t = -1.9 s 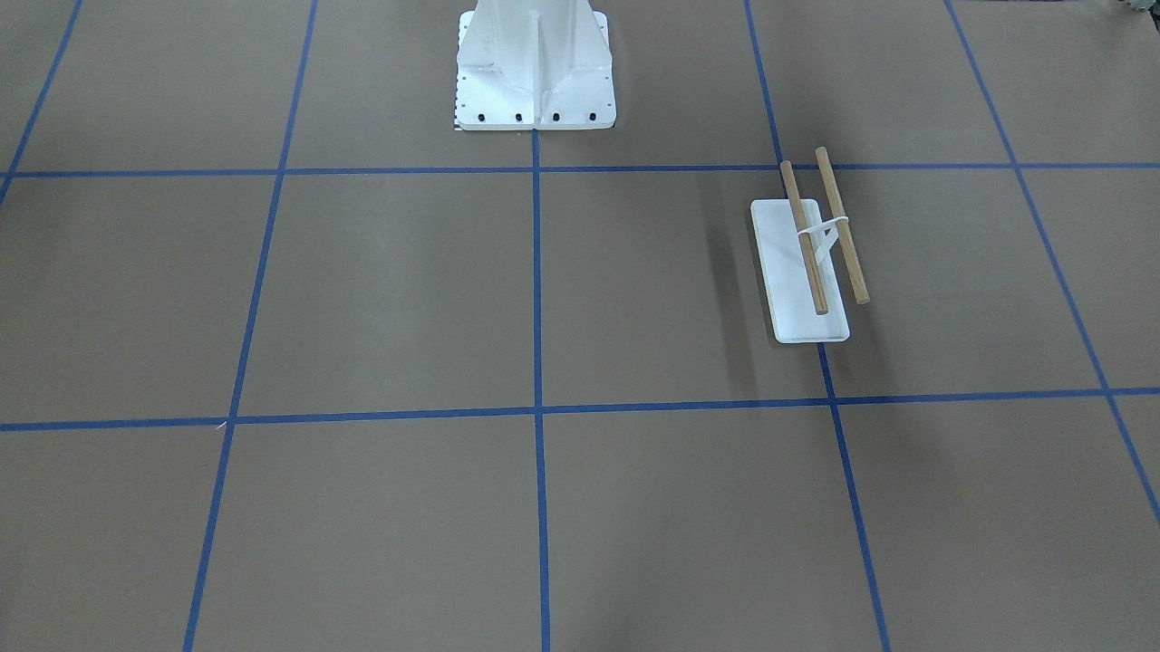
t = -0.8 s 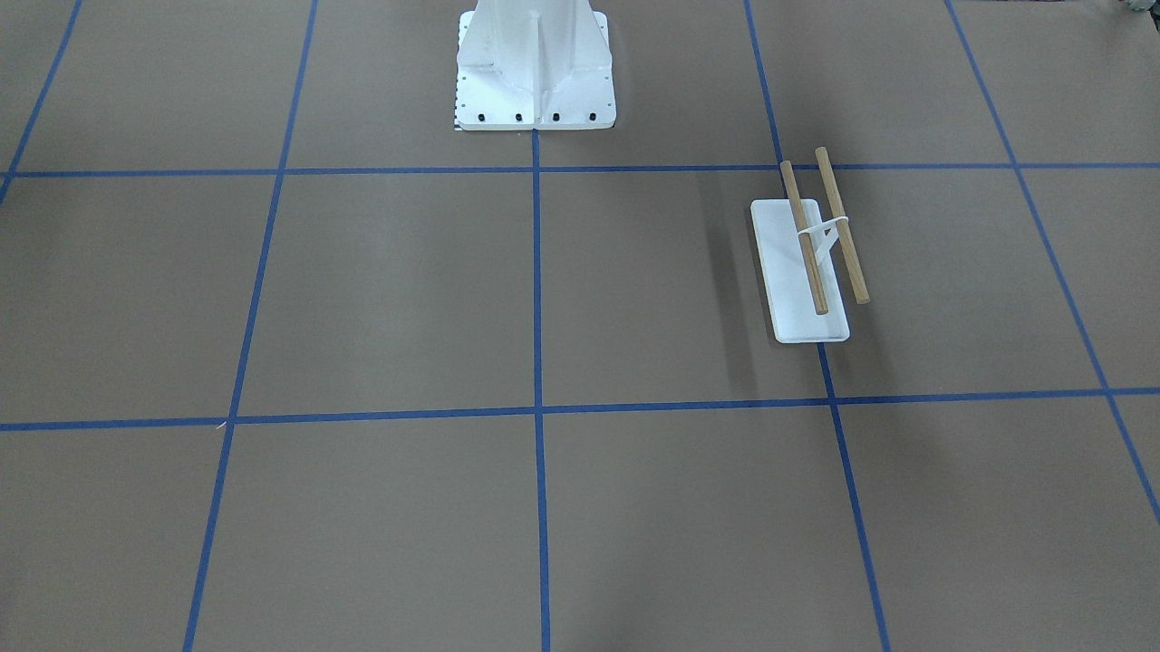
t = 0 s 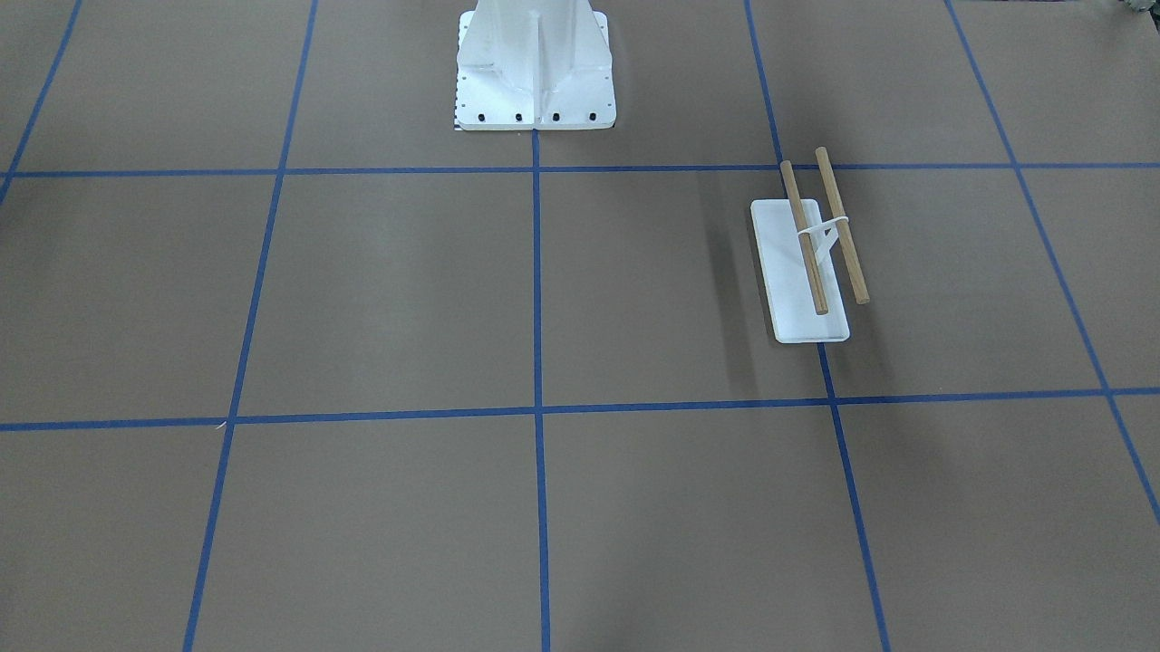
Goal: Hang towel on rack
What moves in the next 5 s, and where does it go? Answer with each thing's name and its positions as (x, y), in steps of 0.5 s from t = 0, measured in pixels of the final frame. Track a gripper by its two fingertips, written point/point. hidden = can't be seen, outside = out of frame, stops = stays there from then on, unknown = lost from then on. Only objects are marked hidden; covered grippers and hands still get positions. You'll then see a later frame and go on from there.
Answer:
blue towel: hidden hidden hidden hidden (312, 380) (366, 355) (461, 311) (551, 270) (575, 266) (587, 264) (583, 262)
robot's left gripper: outside outside outside outside (1115, 288)/(1061, 273) (920, 284)/(878, 283) (786, 283)/(740, 288) (716, 265)/(668, 271) (664, 250)/(614, 255) (644, 254)/(601, 258) (631, 255)/(599, 258)
robot's right gripper: outside outside outside (19, 335)/(18, 336) (230, 334)/(229, 335) (376, 287)/(375, 287) (485, 252)/(484, 253) (554, 219)/(553, 219) (584, 218)/(583, 219) stops

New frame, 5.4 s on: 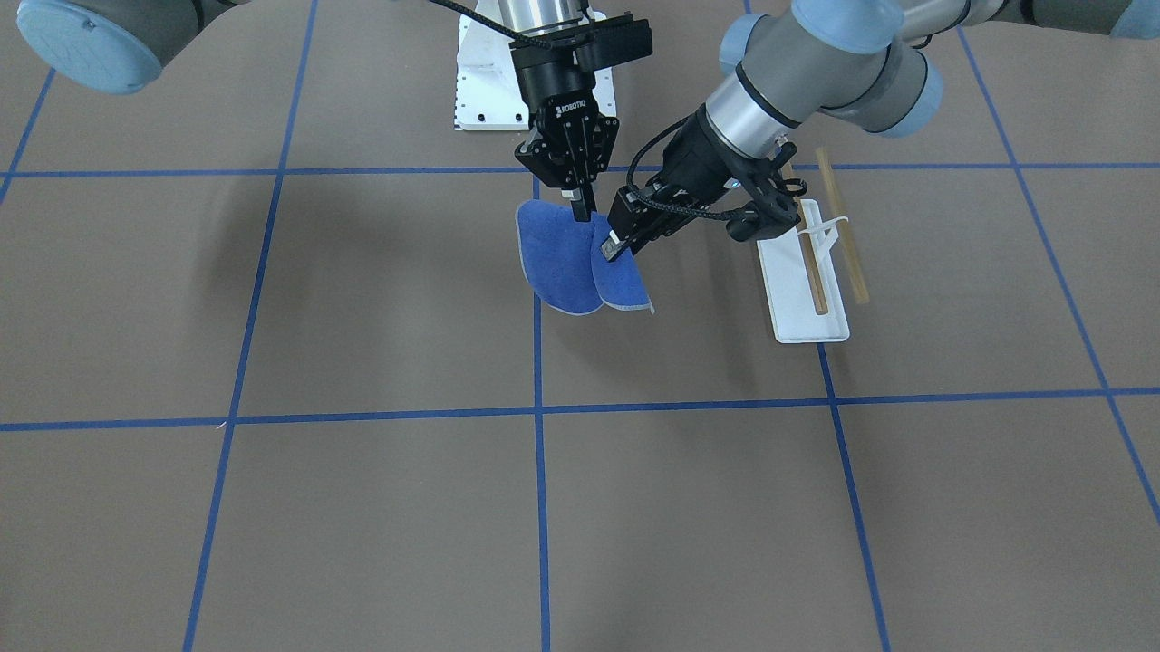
blue towel: (580, 261) (593, 267) (606, 273) (631, 276) (694, 273) (744, 266) (784, 255) (824, 245) (826, 247) (819, 253) (817, 254)
robot's left gripper: (623, 255)/(600, 256) (609, 254)/(608, 254) (611, 253)/(610, 253) (638, 251)/(637, 251) (700, 248)/(699, 248) (792, 249)/(791, 249) (877, 246)/(876, 246) (912, 245)/(908, 244) (956, 265)/(921, 256) (1081, 283)/(1017, 268) outside
robot's right gripper: (587, 218)/(586, 218) (587, 217)/(587, 218) (613, 195)/(582, 210) (577, 219)/(506, 251) (421, 294)/(336, 333) (264, 371)/(172, 418) (124, 410)/(25, 466) (25, 428)/outside outside outside outside

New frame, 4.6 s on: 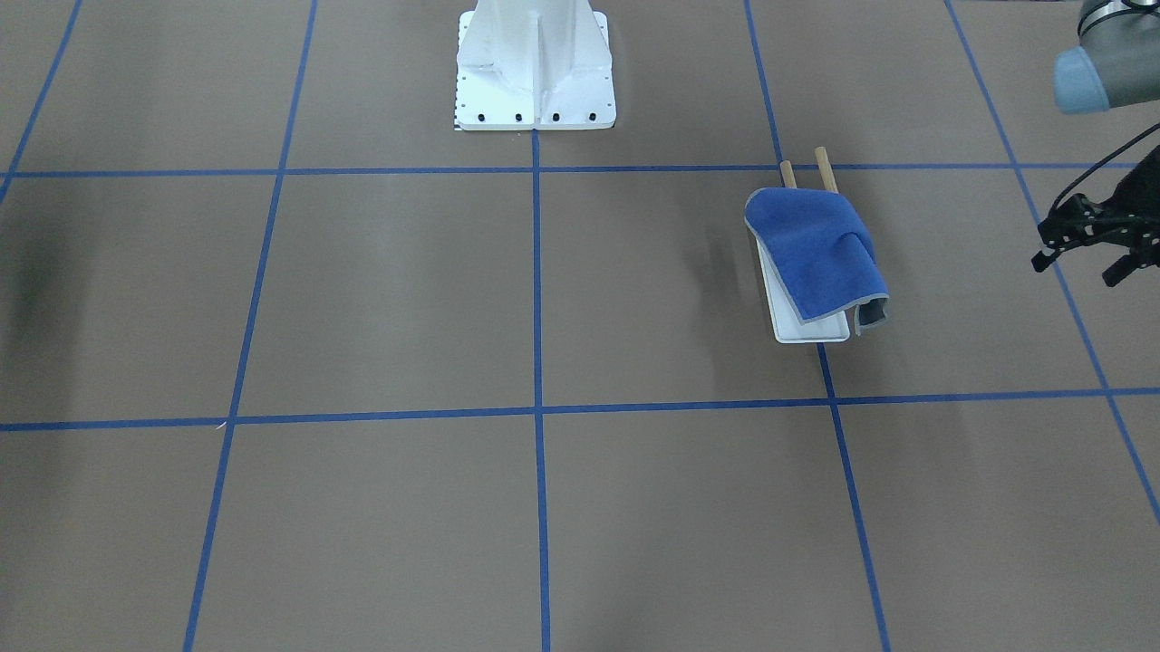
robot's left gripper: (1103, 283)/(1036, 269) outside outside outside stops

